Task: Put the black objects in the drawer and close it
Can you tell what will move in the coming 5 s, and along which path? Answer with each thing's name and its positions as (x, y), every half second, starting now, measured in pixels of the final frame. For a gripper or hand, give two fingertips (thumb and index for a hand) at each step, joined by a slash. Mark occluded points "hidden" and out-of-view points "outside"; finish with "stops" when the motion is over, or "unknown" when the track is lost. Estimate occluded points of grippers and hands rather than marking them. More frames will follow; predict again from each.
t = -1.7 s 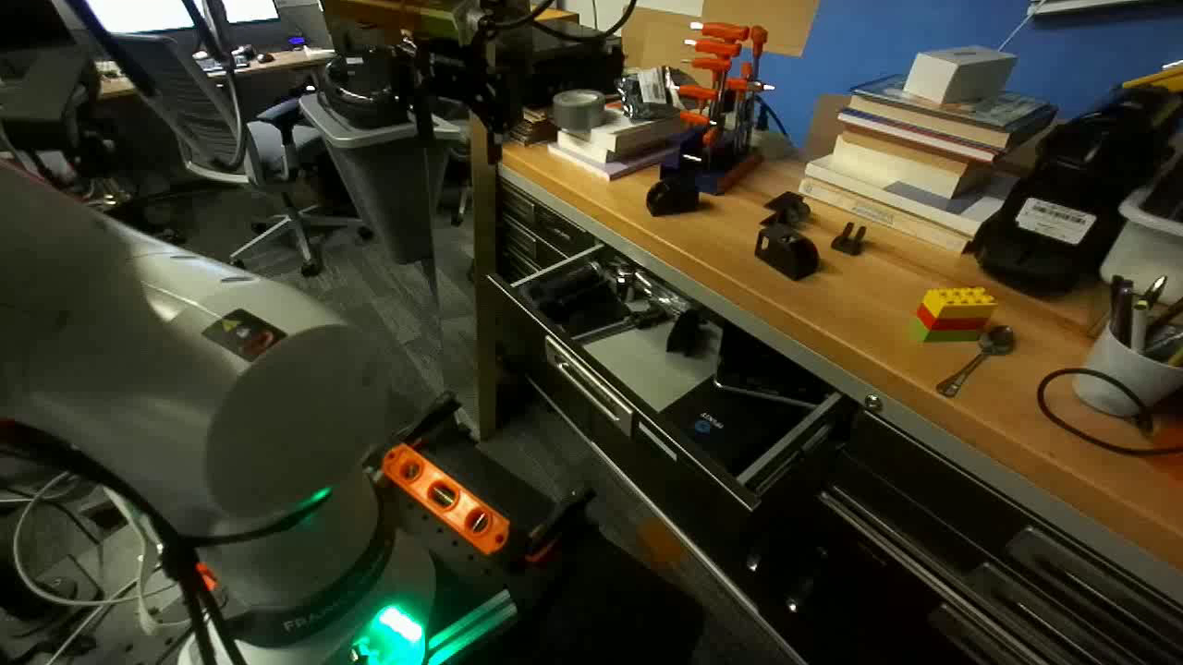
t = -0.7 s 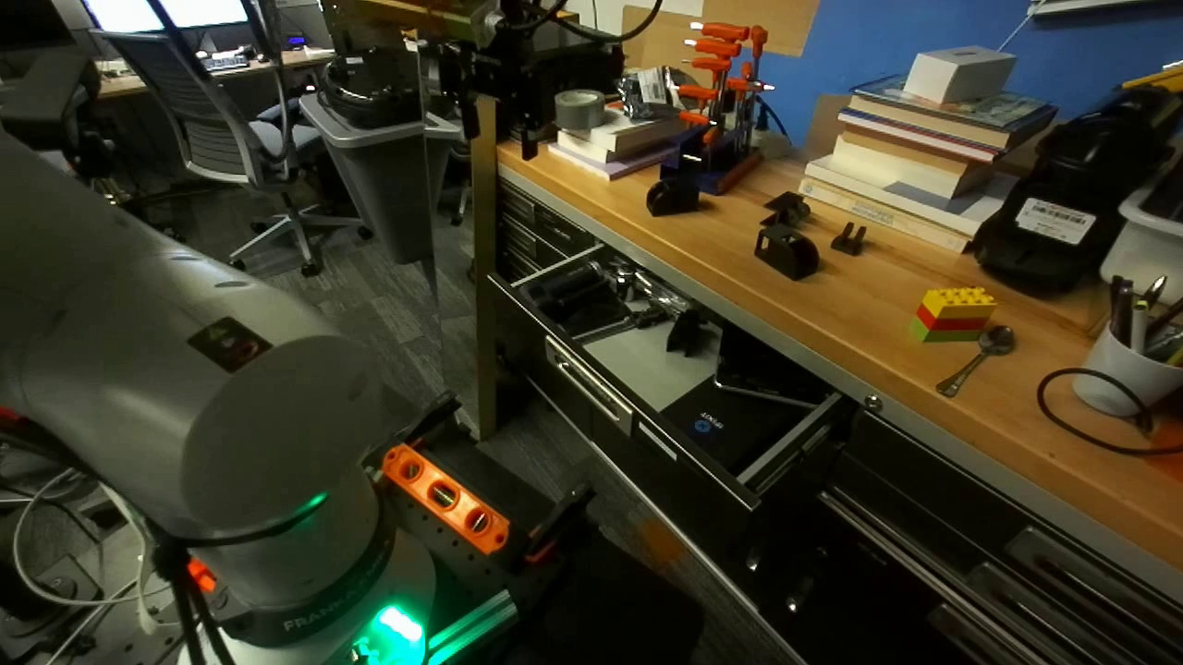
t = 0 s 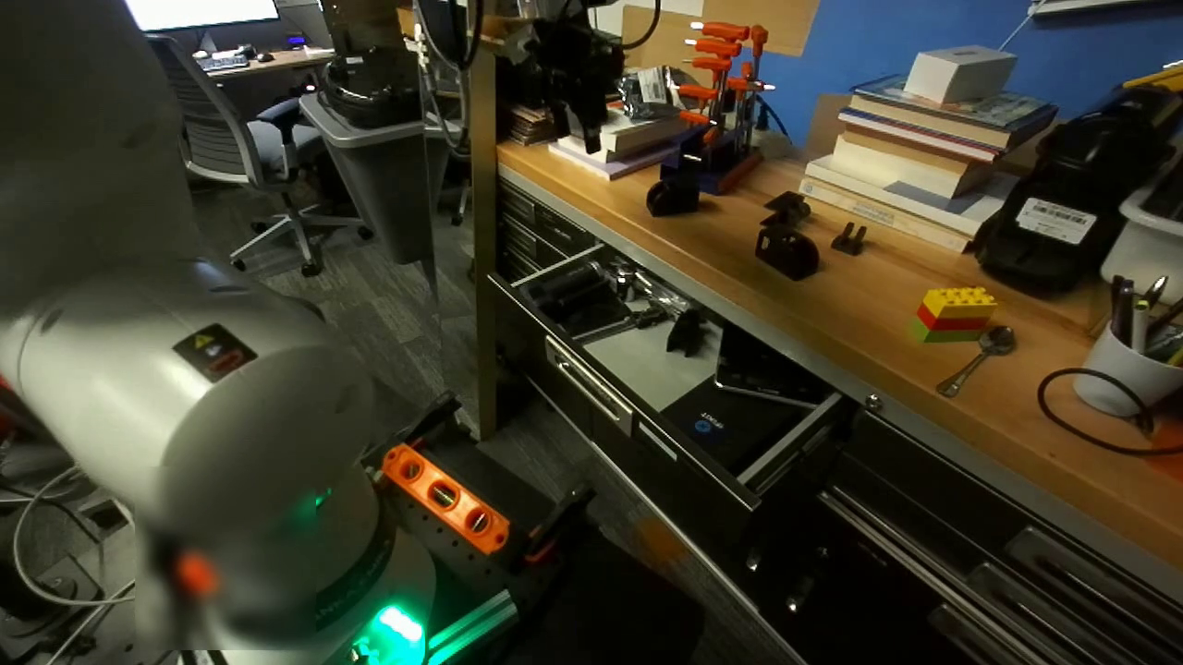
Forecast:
small black plastic mount: (673, 196) (673, 196) (673, 196) (673, 196) (672, 198) (668, 207) (643, 228) (607, 268) (584, 305) (606, 327) (609, 344)
gripper: (596, 150)/(568, 136) (630, 169)/(612, 153) (650, 189)/(638, 171) (670, 201)/(661, 180) (677, 209)/(673, 197) (674, 215)/(668, 205) (649, 237)/(645, 227) (589, 276)/(599, 264) (578, 294)/(597, 283) (593, 328)/(615, 318) (589, 347)/(618, 334)

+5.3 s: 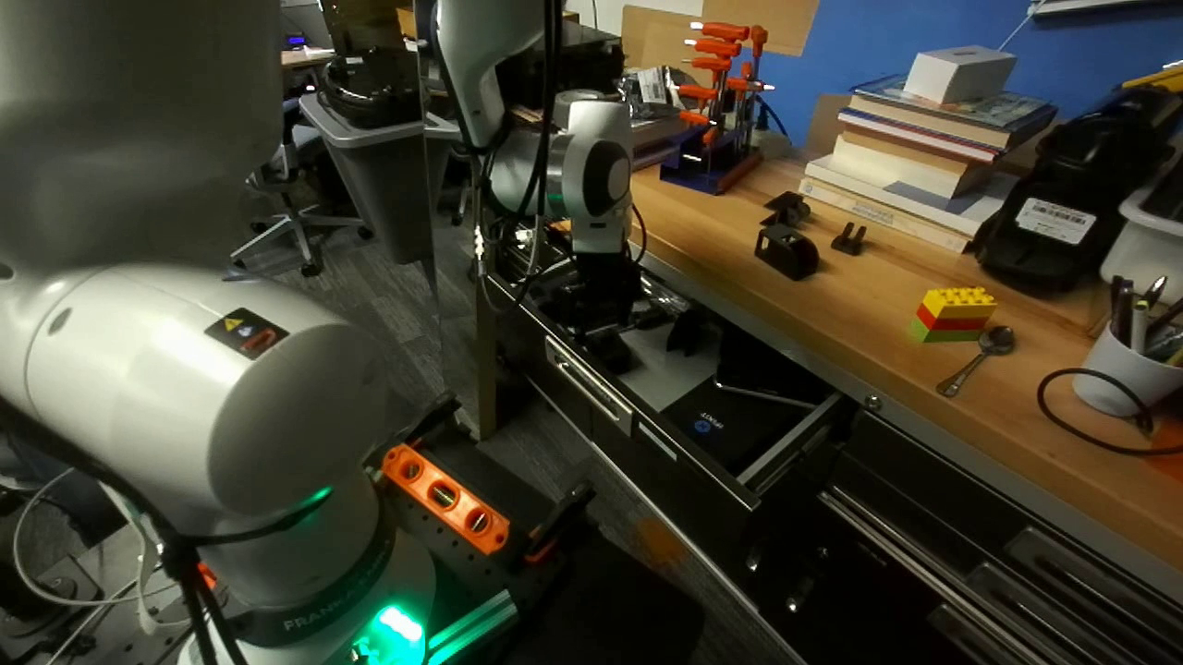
large rounded black plastic mount: (787, 251) (787, 251) (787, 251) (787, 251) (787, 251) (787, 251) (776, 252) (729, 250) (644, 246) (611, 274) (626, 294)
gripper: (582, 343)/(621, 325) (604, 284)/(636, 261) (643, 207)/(673, 181) (715, 199)/(749, 172) (759, 241)/(795, 218) (772, 267)/(808, 248) (778, 270)/(799, 259) (730, 267)/(748, 256) (640, 265)/(658, 253) (602, 295)/(620, 283) (625, 311)/(642, 299)

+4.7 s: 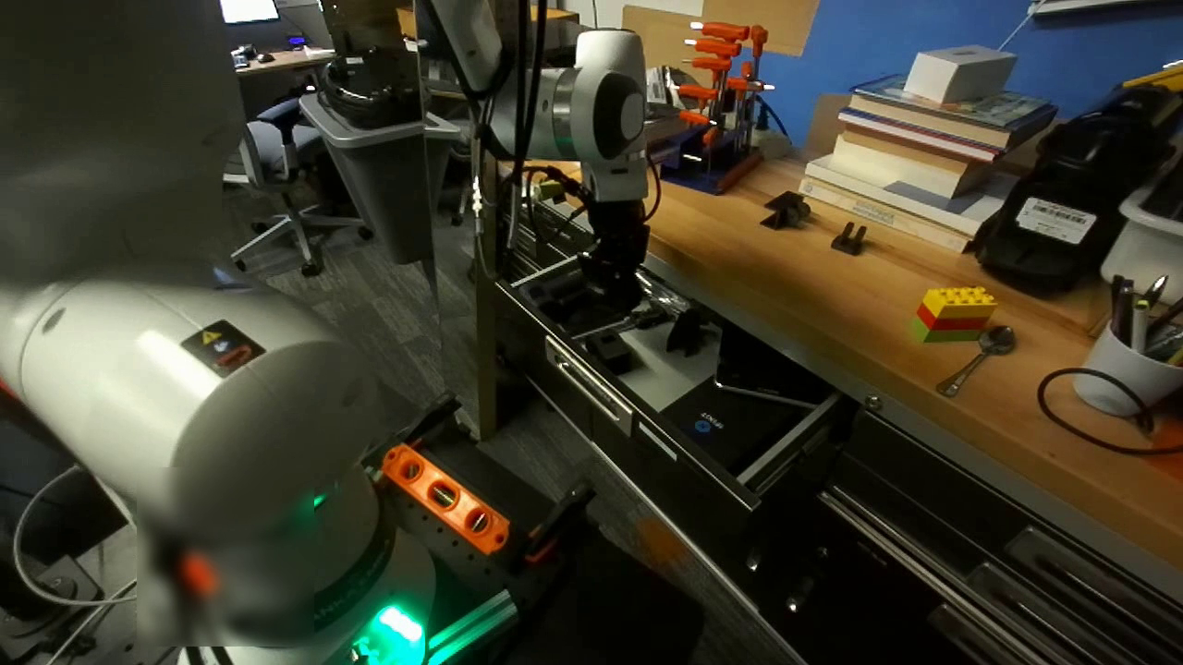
large rounded black plastic mount: (612, 284) (638, 303) (640, 321) (641, 335) stops
gripper: (608, 304)/(626, 292) (637, 319)/(655, 308) (636, 335)/(655, 325) (627, 340)/(655, 325) (628, 324)/(662, 303) (633, 253)/(659, 231) (675, 192)/(675, 172) (740, 171)/(711, 158) (776, 176)/(730, 169) (800, 200)/(749, 194) (809, 204)/(757, 199)

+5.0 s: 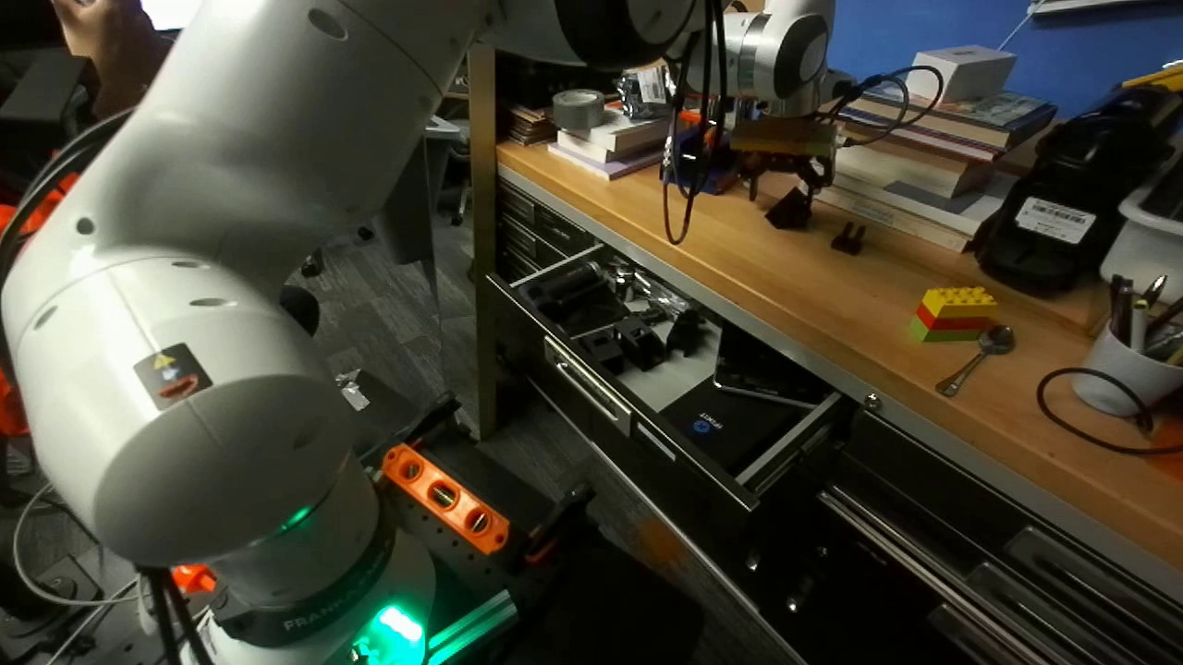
flat black bracket: (789, 211) (789, 211) (789, 211) (788, 209) (786, 207) (784, 205) (779, 206) (775, 206) (770, 203) (745, 198) (707, 211)
human hand: (59, 4)/(116, 2) (56, 4)/(115, 2) (91, 18)/(150, 4) (94, 18)/(157, 4) (91, 10)/(148, 3) (97, 4)/(153, 2) (113, 8)/(173, 3) (91, 9)/(149, 3) (33, 6)/(89, 2) outside outside
gripper: (809, 204)/(757, 199) (801, 201)/(750, 196) (800, 208)/(749, 203) (802, 215)/(752, 209) (803, 212)/(753, 206) (797, 197)/(748, 191) (800, 206)/(751, 202) (790, 216)/(756, 213) (783, 216)/(776, 215) (757, 209)/(748, 208) (717, 214)/(711, 213)

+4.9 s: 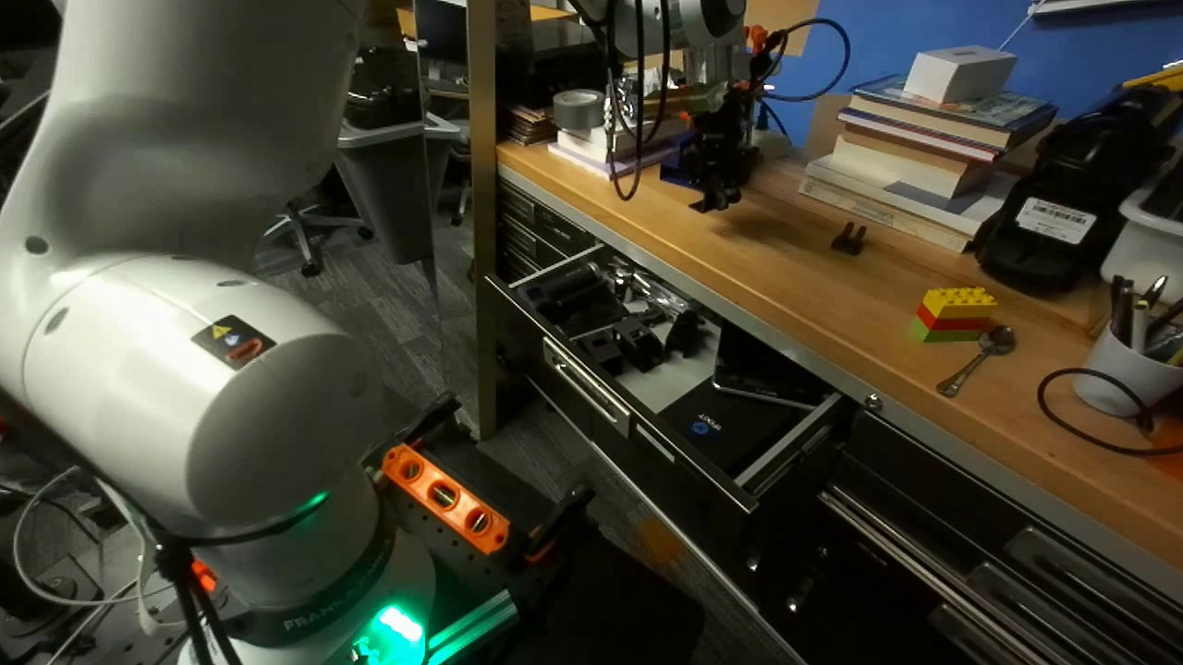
flat black bracket: (713, 196) (690, 254) (666, 312) (647, 360) (649, 371) (648, 386) stops
gripper: (727, 209)/(720, 209) (700, 237)/(694, 236) (675, 312)/(671, 309) (658, 374)/(654, 370) (661, 381)/(657, 376) (659, 399)/(655, 394) (660, 403)/(650, 385) (674, 358)/(656, 329) (727, 243)/(702, 223) (787, 169)/(747, 155) (830, 188)/(781, 173)

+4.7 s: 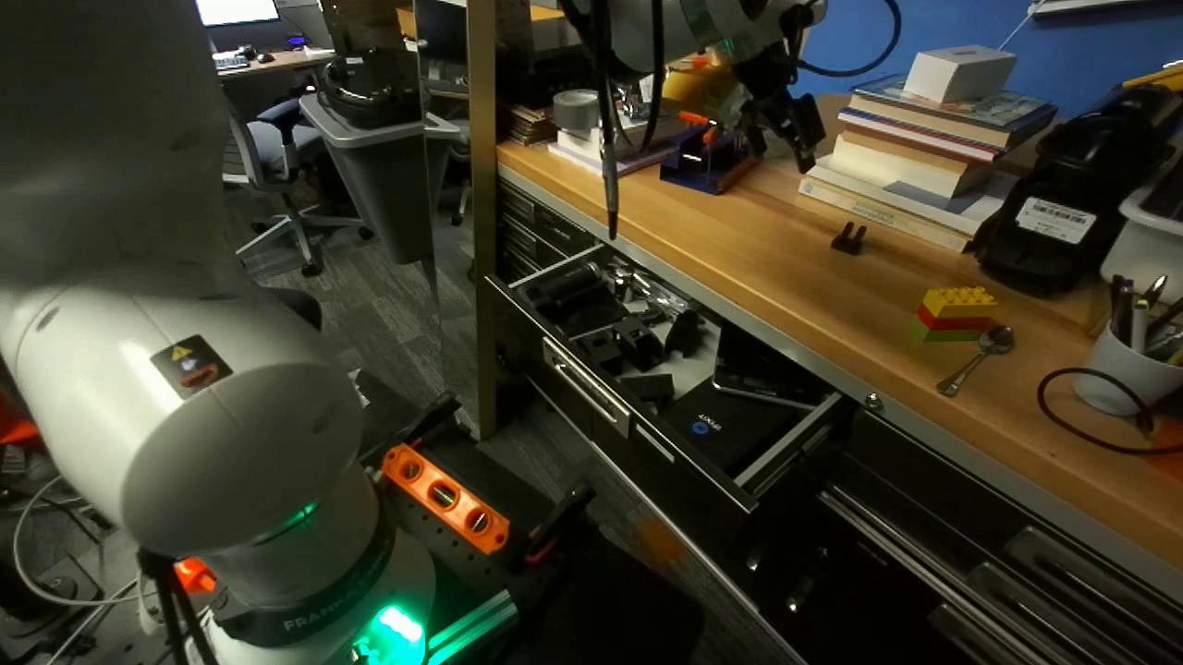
small black two-pronged clip: (848, 240) (848, 240) (848, 240) (848, 240) (849, 240) (850, 240) (852, 240) (797, 242) (722, 251) (678, 279) (680, 322)
gripper: (808, 167)/(763, 154) (849, 208)/(798, 193) (879, 227)/(825, 212) (893, 231)/(838, 216) (888, 240)/(834, 223) (879, 250)/(840, 237) (868, 248)/(843, 240) (814, 249)/(792, 241) (722, 249)/(704, 242) (684, 291)/(670, 281) (691, 329)/(679, 317)

